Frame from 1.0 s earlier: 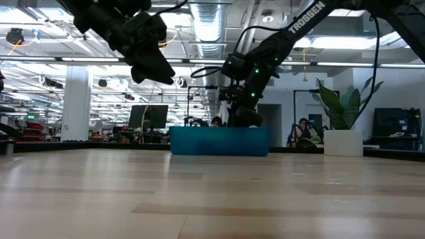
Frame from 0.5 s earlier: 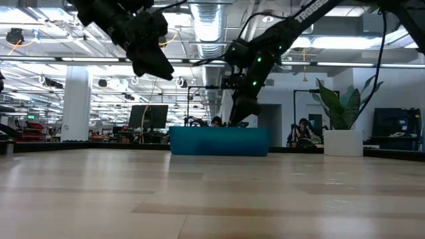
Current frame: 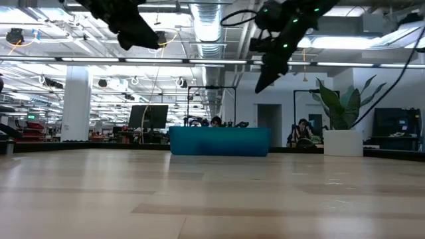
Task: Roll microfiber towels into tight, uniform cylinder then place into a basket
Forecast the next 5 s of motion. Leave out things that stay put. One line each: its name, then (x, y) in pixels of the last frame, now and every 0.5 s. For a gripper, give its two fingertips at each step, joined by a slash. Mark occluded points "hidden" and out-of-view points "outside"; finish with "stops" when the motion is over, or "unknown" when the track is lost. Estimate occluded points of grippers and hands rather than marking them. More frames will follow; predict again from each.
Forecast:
robot's left gripper: (159, 47)/(158, 40) (141, 68)/(140, 61) (125, 67)/(120, 59) (114, 52)/(109, 42) (113, 48)/(106, 37) (113, 46)/(106, 36) (110, 42)/(109, 42) (109, 55)/(109, 55) stops
robot's right gripper: (253, 92)/(253, 90) (277, 77)/(277, 77) (304, 58)/(303, 59) (322, 46)/(320, 48) (333, 51)/(330, 54) (336, 60)/(334, 62) (332, 58)/(330, 61) stops

